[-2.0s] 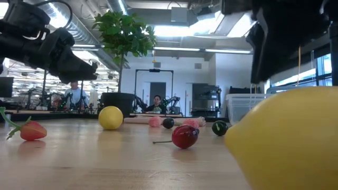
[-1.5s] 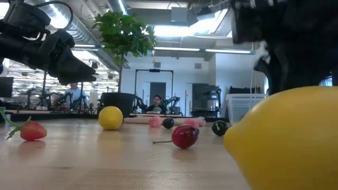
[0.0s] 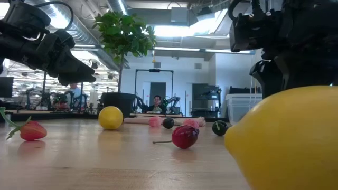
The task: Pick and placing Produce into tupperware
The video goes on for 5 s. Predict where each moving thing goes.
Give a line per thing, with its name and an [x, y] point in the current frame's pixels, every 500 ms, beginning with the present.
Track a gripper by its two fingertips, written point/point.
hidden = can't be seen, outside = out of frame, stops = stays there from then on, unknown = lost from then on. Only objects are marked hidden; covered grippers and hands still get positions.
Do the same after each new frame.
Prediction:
robot's right gripper: [281, 121]/[266, 120] [269, 129]/[258, 127] [267, 137]/[258, 135] [268, 143]/[262, 141] [270, 137]/[268, 136] [255, 66]/[257, 67] [248, 90]/[251, 90] [248, 105]/[252, 104] [244, 105]/[257, 104] [236, 97]/[249, 97] [202, 55]/[204, 66]

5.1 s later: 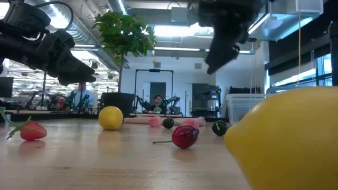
dark cherry with green stem: [220, 128] [220, 128] [220, 128] [220, 128] [218, 128] [216, 100] [234, 78] [260, 78] [259, 98] hidden hidden
robot's right gripper: [207, 63]/[208, 73] [212, 86]/[207, 93] [217, 93]/[207, 96] [224, 130]/[209, 128] [222, 138]/[211, 135] [220, 126]/[218, 128] [238, 60]/[245, 63] [256, 86]/[264, 86] [257, 103]/[265, 102] [245, 95]/[257, 95] [184, 56]/[189, 62]

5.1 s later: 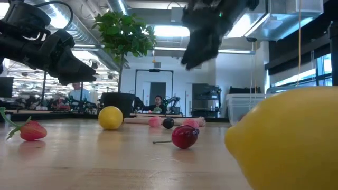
pink strawberry: [191, 125] [194, 125] [218, 125] [217, 125] [217, 125] [219, 125] [219, 125] [219, 125] hidden hidden hidden
robot's right gripper: [182, 66]/[187, 71] [187, 122]/[189, 121] [202, 132]/[202, 130] [203, 132]/[202, 130] [211, 126]/[205, 123] [217, 127]/[210, 125] [220, 128]/[214, 125] [221, 126]/[220, 125] [232, 74]/[233, 74] [254, 97]/[258, 96] [261, 104]/[268, 103]

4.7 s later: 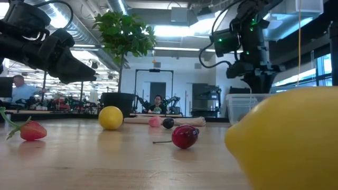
robot's right gripper: [261, 102]/[265, 101] [259, 103]/[268, 102] [192, 47]/[198, 56] [186, 51]/[187, 64] [181, 103]/[183, 109] [186, 134]/[187, 134] [189, 138]/[190, 137] [186, 77]/[187, 79] [249, 70]/[252, 72] [261, 94]/[264, 95] [260, 99]/[267, 100]

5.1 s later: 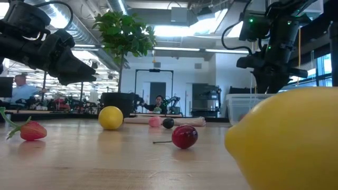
red cherry: [184, 137] [184, 137] [184, 137] [184, 137] [184, 137] [182, 136] [182, 136] [180, 136] [183, 127] [216, 86] [242, 87]
robot's right gripper: [260, 99]/[267, 100] [248, 87]/[258, 90] [204, 16]/[208, 27] [184, 23]/[181, 38] [181, 99]/[176, 103] [179, 122]/[174, 121] [179, 123]/[172, 121] [174, 143]/[168, 139] [166, 147]/[165, 146] [209, 68]/[210, 71] [254, 73]/[258, 74]

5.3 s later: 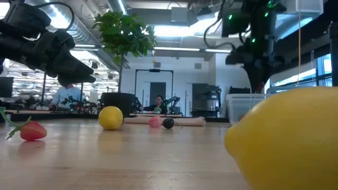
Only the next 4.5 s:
robot's right gripper: [255, 92]/[259, 91] [252, 99]/[261, 97] [233, 79]/[242, 80] outside/[218, 16] outside outside outside outside outside/[271, 6] outside/[271, 14]

